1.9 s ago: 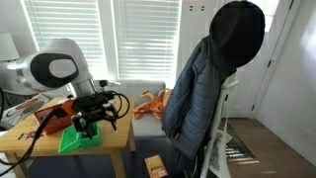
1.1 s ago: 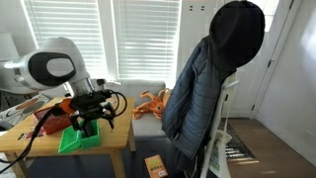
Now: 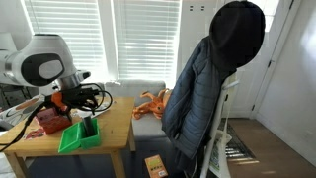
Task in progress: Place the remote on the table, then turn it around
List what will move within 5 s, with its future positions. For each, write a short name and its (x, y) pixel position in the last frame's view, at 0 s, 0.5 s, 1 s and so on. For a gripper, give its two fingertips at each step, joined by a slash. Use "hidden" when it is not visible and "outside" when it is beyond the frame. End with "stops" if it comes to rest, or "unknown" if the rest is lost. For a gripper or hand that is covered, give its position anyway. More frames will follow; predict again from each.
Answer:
black remote control: (89, 128) (89, 128) (89, 128) (89, 128) (89, 128) (89, 128) (89, 128) (90, 124) (87, 109) (90, 108) (98, 115)
gripper: (94, 114)/(73, 120) (92, 118)/(78, 122) (91, 121)/(81, 124) (92, 122)/(83, 125) (93, 123)/(85, 125) (94, 124)/(83, 127) (94, 125)/(85, 127) (95, 121)/(86, 124) (92, 103)/(84, 104) (90, 93)/(81, 94) (105, 110)/(96, 113)

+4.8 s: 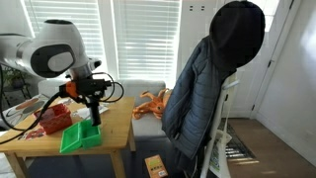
black remote control: (94, 113) (103, 119) (112, 125) (121, 128) (126, 132) (125, 133) (123, 133) stops
gripper: (98, 105)/(89, 107) (108, 113)/(100, 117) (115, 118)/(107, 122) (121, 123)/(113, 128) (125, 128)/(119, 133) (124, 129)/(118, 134) (120, 128)/(115, 133) (121, 121)/(110, 132) (116, 113)/(99, 122) (116, 107)/(96, 117) (123, 116)/(108, 129)

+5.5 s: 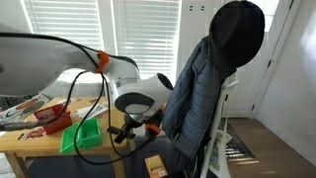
black remote control: (121, 133) (121, 133) (121, 133) (121, 133) (121, 133) (121, 132) (121, 132) (121, 131) (122, 125) (122, 114) (117, 102)
gripper: (126, 128)/(116, 143) (129, 129)/(120, 142) (128, 129)/(119, 143) (128, 129)/(120, 143) (134, 128)/(127, 141) (134, 129)/(128, 142) (133, 134)/(130, 141) (134, 133)/(131, 139) (135, 129)/(132, 134) (135, 113)/(133, 118) (129, 96)/(127, 101)

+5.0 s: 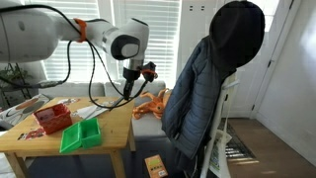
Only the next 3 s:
black remote control: (117, 102) (113, 97) stops
gripper: (129, 96)/(127, 101) (119, 89)/(118, 94) (113, 88)/(114, 92) (110, 87)/(112, 91) (110, 84)/(112, 88) (108, 83)/(110, 87) (108, 90)/(109, 94)

